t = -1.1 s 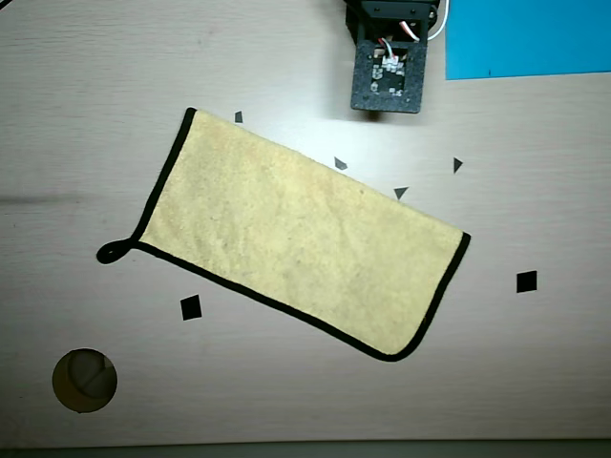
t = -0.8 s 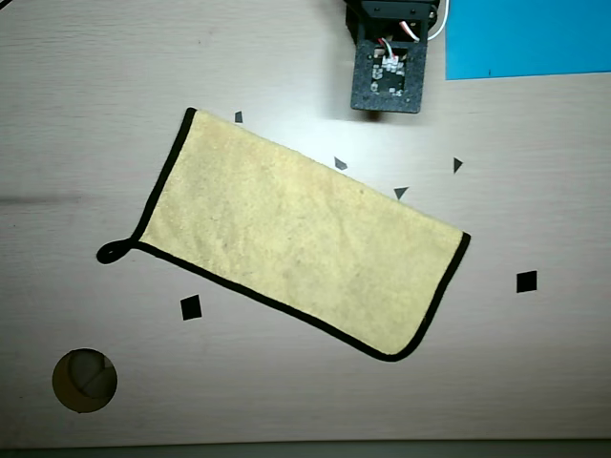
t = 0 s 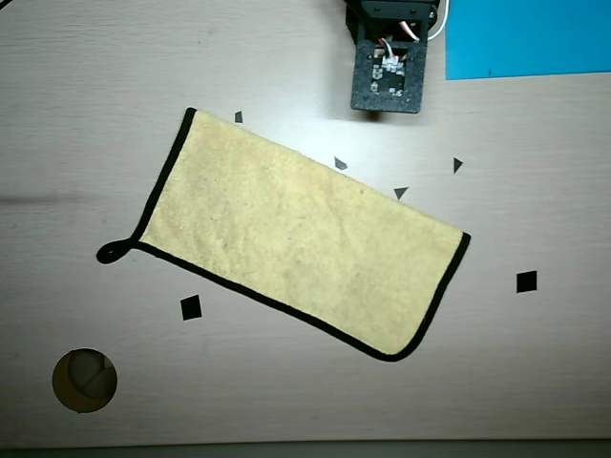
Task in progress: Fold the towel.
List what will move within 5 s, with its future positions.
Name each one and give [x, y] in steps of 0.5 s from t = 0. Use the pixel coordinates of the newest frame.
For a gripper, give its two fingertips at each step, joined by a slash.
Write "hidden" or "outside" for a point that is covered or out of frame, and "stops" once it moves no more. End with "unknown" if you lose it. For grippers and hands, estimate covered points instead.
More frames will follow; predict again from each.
gripper: [369, 53]/[369, 53] [369, 53]/[369, 53] [369, 53]/[369, 53] [369, 53]/[369, 53] [375, 53]/[375, 53] [349, 58]/[349, 58] [322, 64]/[322, 64] [265, 81]/[260, 96] [233, 118]/[220, 144] [221, 126]/[210, 149] [228, 148]/[220, 165]

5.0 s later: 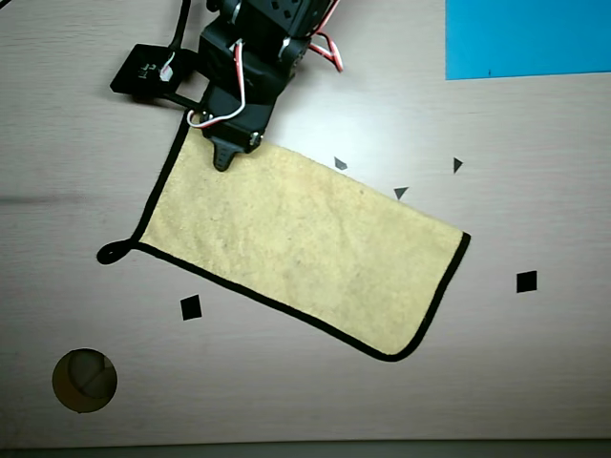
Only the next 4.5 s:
yellow towel with black trim: [299, 235] [295, 241] [301, 248] [332, 255] [363, 261] [377, 260] [385, 262] [383, 270] [382, 278] [381, 283]
gripper: [228, 148]/[220, 165] [211, 172]/[210, 173] [224, 201]/[224, 201] [303, 238]/[303, 238] [400, 252]/[400, 252] [415, 232]/[415, 232] [435, 228]/[435, 228] [417, 255]/[418, 255] [418, 245]/[449, 245] [419, 196]/[450, 210]

